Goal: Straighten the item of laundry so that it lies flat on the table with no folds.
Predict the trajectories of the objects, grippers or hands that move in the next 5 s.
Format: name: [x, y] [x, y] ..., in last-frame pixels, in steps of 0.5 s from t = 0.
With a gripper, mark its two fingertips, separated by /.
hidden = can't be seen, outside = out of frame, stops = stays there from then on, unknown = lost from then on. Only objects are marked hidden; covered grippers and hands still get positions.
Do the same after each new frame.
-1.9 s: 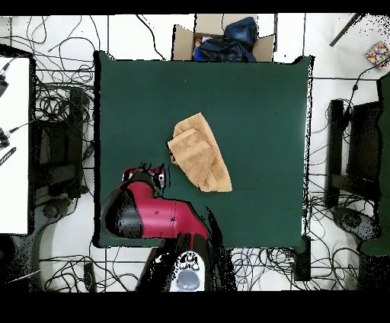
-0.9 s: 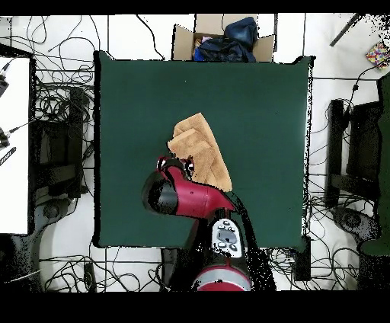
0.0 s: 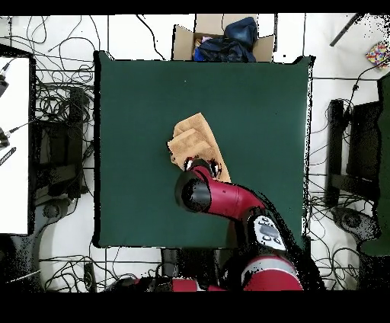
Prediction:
tan towel: [201, 154] [200, 154] [199, 154] [195, 154] [187, 155] [180, 158] [175, 164] [166, 179] [160, 201] [163, 199] [165, 199]
gripper: [198, 156]/[208, 158] [189, 157]/[199, 158] [191, 156]/[192, 156] [183, 157]/[183, 157] [171, 158]/[171, 158] [164, 163]/[164, 163] [151, 174]/[151, 174] [133, 196]/[133, 196] [137, 231]/[137, 231] [159, 214]/[159, 214] [166, 205]/[166, 205]

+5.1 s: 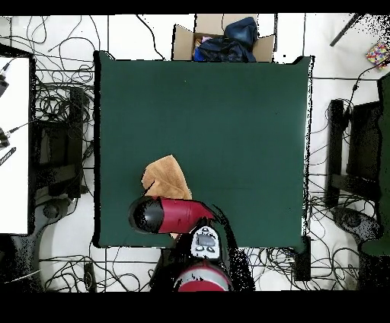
tan towel: [165, 199] [171, 195] [193, 175] [234, 159] [268, 156] [245, 151] [226, 154] [209, 164] [192, 172] [176, 175] [168, 177]
gripper: [166, 206]/[166, 206] [178, 203]/[178, 203] [205, 177]/[205, 177] [252, 162]/[252, 162] [279, 158]/[279, 158] [249, 153]/[249, 153] [212, 167]/[212, 167] [186, 187]/[186, 187] [161, 190]/[161, 190] [146, 190]/[146, 190] [135, 190]/[135, 190]

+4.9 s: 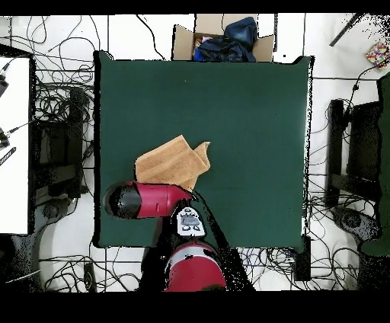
gripper: [136, 190]/[136, 190] [124, 190]/[128, 189] [116, 192]/[127, 190] [131, 187]/[143, 186] [153, 180]/[164, 180] [172, 178]/[183, 178] [188, 179]/[199, 180] [197, 192]/[208, 193] [187, 199]/[197, 199] [180, 200]/[191, 199] [171, 203]/[182, 201]

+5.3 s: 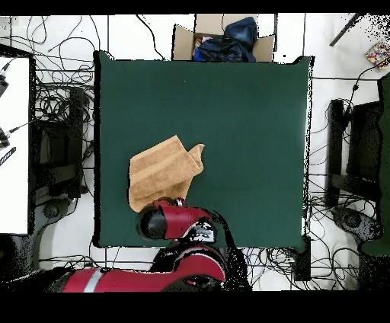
tan towel: [163, 178] [163, 178] [164, 178] [170, 178] [189, 179] [205, 178] [214, 179] stops
gripper: [168, 202]/[178, 200] [170, 200]/[180, 198] [170, 199]/[175, 199] [177, 200]/[177, 200] [211, 204]/[211, 204] [236, 203]/[236, 203] [251, 199]/[251, 199] [251, 200]/[251, 200] [247, 197]/[252, 198] [240, 192]/[251, 192] [223, 185]/[234, 185]

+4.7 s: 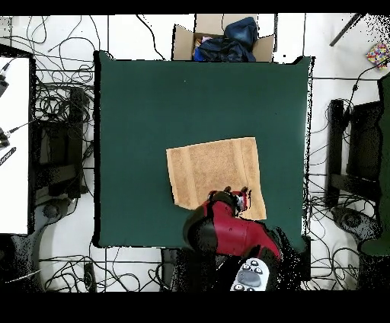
gripper: [233, 188]/[244, 188] [219, 185]/[230, 185] [213, 197]/[223, 197] [217, 182]/[228, 182] [216, 148]/[227, 149] [205, 192]/[215, 193] [202, 212]/[212, 213] stops

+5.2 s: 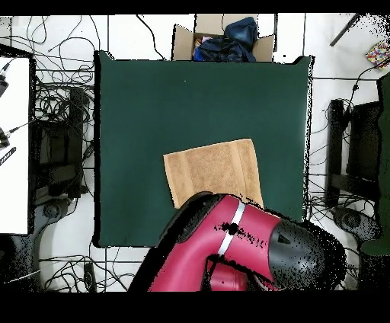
tan towel: [216, 182] [216, 180] [219, 169] [219, 168] [218, 170] [214, 179] stops
gripper: [200, 209]/[211, 210] [203, 199]/[213, 199] [208, 184]/[218, 184] [208, 183]/[218, 183] [207, 187]/[217, 188] [200, 211]/[210, 213] [198, 206]/[208, 207] [197, 197]/[207, 198] [198, 199]/[209, 200] [202, 179]/[213, 180] [207, 162]/[217, 162]

